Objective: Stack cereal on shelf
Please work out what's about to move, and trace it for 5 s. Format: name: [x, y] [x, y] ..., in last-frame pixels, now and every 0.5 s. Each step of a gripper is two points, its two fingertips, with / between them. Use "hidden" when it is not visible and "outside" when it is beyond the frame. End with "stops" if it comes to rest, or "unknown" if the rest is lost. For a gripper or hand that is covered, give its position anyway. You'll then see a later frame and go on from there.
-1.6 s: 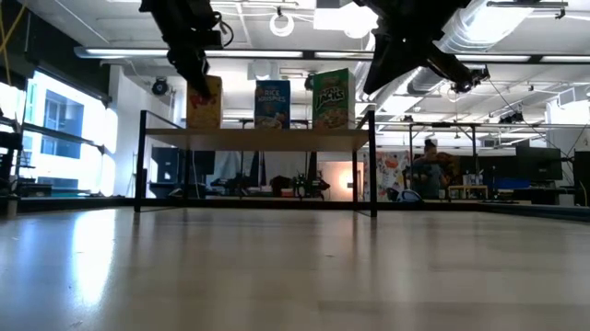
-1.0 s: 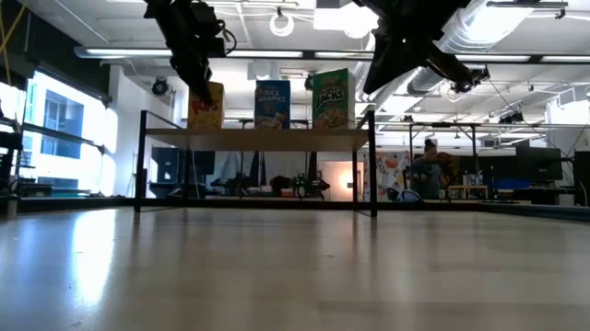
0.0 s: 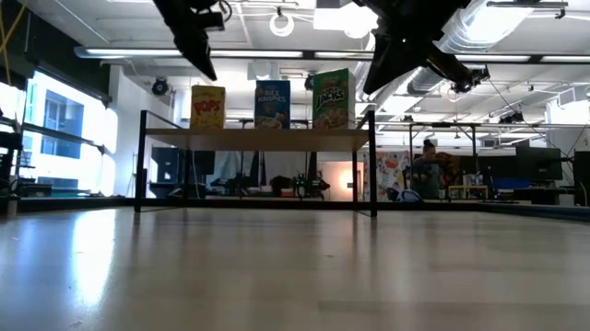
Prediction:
robot's left gripper: [215, 80]/[214, 79] [217, 15]/[218, 0] outside outside outside outside outside outside outside outside outside
robot's right gripper: [366, 93]/[366, 93] [369, 86]/[369, 86] [391, 53]/[391, 53] outside outside outside [354, 2]/[354, 2] [355, 1]/[355, 1] [357, 6]/[357, 6] [358, 8]/[358, 8] [359, 12]/[359, 12]

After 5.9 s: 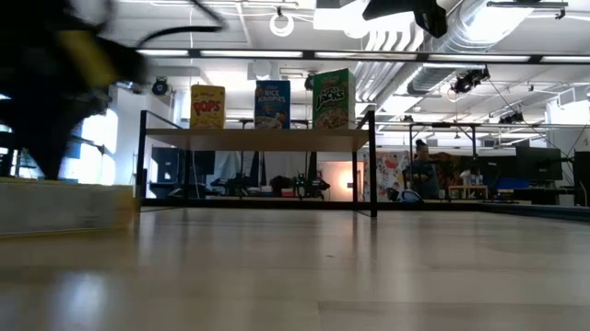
yellow Corn Pops box: [48, 209] [208, 207] [208, 207] [205, 208] [202, 209] [196, 198] [190, 185] [189, 173] [187, 161] [184, 159] [183, 159]
robot's left gripper: [59, 189]/[59, 189] [219, 146]/[219, 146] [182, 150]/[182, 150] [176, 187]/[176, 187] [155, 194]/[155, 194] [155, 194]/[155, 194] [148, 197]/[148, 197] [144, 206]/[144, 206] [122, 172]/[122, 172] [111, 39]/[111, 39] [164, 13]/outside
robot's right gripper: [364, 18]/[364, 18] [363, 14]/[363, 14] [303, 129]/[303, 129] [279, 190]/[279, 190] [275, 188]/[275, 188] [264, 197]/[264, 197] [241, 140]/[241, 140] [227, 103]/[227, 103] [212, 79]/[212, 79] [266, 52]/[266, 52] [297, 24]/[297, 24]

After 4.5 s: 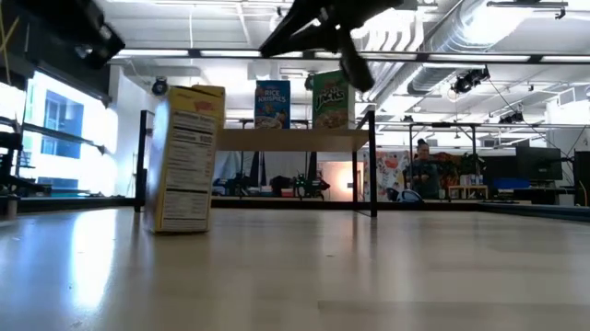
yellow Corn Pops box: [184, 159] [183, 159] [181, 159] [179, 159] [180, 159] [181, 130] [182, 44] [192, 50] [197, 68] [201, 87] [204, 99]
robot's left gripper: [106, 47]/[106, 47] [158, 11]/outside [202, 53]/[134, 31] [224, 92]/[154, 85] [213, 136]/[145, 131] [205, 133]/[164, 130] [193, 33]/[175, 24] [196, 32]/[190, 32] [200, 76]/[195, 75] [206, 80]/[200, 78] [204, 74]/[197, 72]
robot's right gripper: [260, 55]/[260, 55] [297, 25]/[297, 25] [297, 21]/[297, 21] [297, 21]/[297, 21] [297, 22]/[297, 22] outside outside outside stops

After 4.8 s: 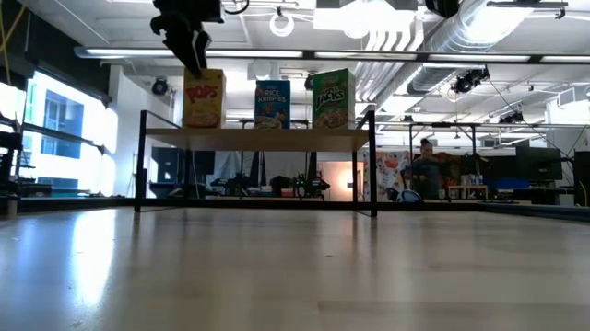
robot's left gripper: [206, 78]/[199, 77] [201, 62]/[195, 61] outside outside outside outside outside outside outside outside outside
robot's right gripper: outside outside outside outside outside outside/[361, 10] outside/[361, 11] outside/[368, 19] [364, 7]/[375, 29] [367, 11]/[377, 32] [367, 11]/[378, 32]

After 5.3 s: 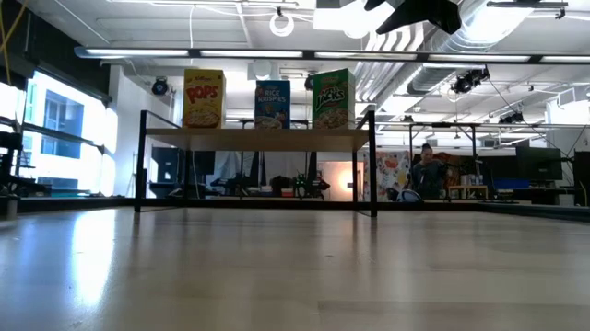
blue Rice Krispies box: hidden hidden hidden [170, 213] [178, 213] [202, 213] [204, 213] [202, 213] [197, 211] [228, 184] [261, 150]
robot's left gripper: outside [20, 46]/outside [117, 88]/outside [162, 100]/[160, 97] [146, 179]/[146, 179] [138, 191]/[138, 191] [135, 149]/[135, 149] [114, 177]/[114, 177] [122, 222]/[122, 222] [161, 143]/[161, 143] [232, 80]/[232, 80]
robot's right gripper: [367, 11]/[378, 32] [367, 11]/[378, 32] [364, 15]/[376, 36] [283, 106]/[284, 108] [241, 177]/[241, 177] [253, 178]/[253, 178] [269, 131]/[269, 131] [294, 162]/[294, 162] [284, 174]/[284, 174] [303, 196]/[303, 196] [301, 197]/[301, 197]

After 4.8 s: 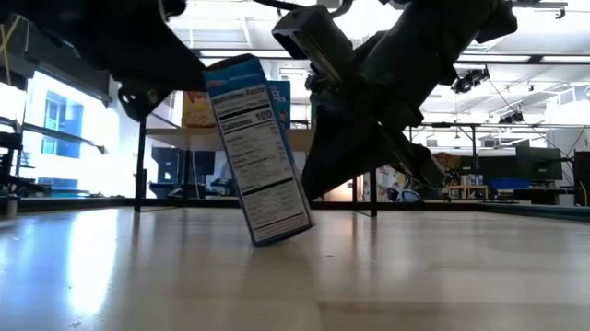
blue Rice Krispies box: [258, 150] [264, 151] [269, 152] [270, 152] [272, 152] [275, 152] [273, 152] [273, 152] [276, 152] [266, 112] [249, 47]
robot's left gripper: [213, 87]/[213, 87] [239, 71]/[239, 71] [233, 25]/[233, 25] outside outside outside outside outside outside outside outside
robot's right gripper: [302, 197]/[302, 197] [318, 191]/[318, 191] [377, 128]/[377, 128] outside outside [248, 10]/[303, 41] [261, 52]/[316, 78] [249, 79]/[305, 103] [245, 108]/[303, 130] [269, 128]/[314, 142] [244, 27]/[265, 42]

